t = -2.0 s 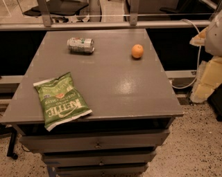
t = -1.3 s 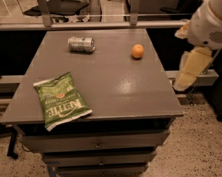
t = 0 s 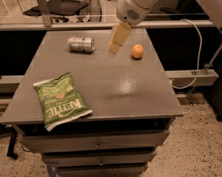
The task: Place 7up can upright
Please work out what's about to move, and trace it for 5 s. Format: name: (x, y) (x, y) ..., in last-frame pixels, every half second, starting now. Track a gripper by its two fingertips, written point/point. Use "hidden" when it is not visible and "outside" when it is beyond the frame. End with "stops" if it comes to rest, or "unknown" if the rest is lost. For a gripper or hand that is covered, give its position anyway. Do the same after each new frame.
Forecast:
robot gripper with yellow fingers: (110, 55)/(117, 19) (93, 55)/(103, 23) (80, 55)/(91, 25) (70, 53)/(81, 27) (66, 52)/(75, 28) (67, 52)/(73, 29) (67, 54)/(71, 32) (69, 56)/(72, 35) (72, 56)/(74, 37) (73, 54)/(75, 40) (73, 50)/(75, 39)

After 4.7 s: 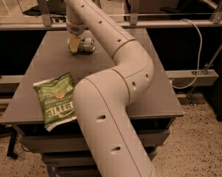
silver 7up can: (81, 45) (81, 43) (83, 39) (87, 34) (92, 36) (98, 41) (103, 46) (108, 49) (110, 52) (112, 53) (114, 54)
robot gripper with yellow fingers: (74, 53)/(75, 41) (73, 49)/(75, 38) (75, 43)/(77, 32) (77, 36)/(79, 24) (82, 36)/(86, 24) (88, 40)/(93, 28) (94, 44)/(101, 31) (100, 47)/(107, 34) (103, 51)/(110, 37) (105, 51)/(112, 38) (109, 53)/(116, 41)

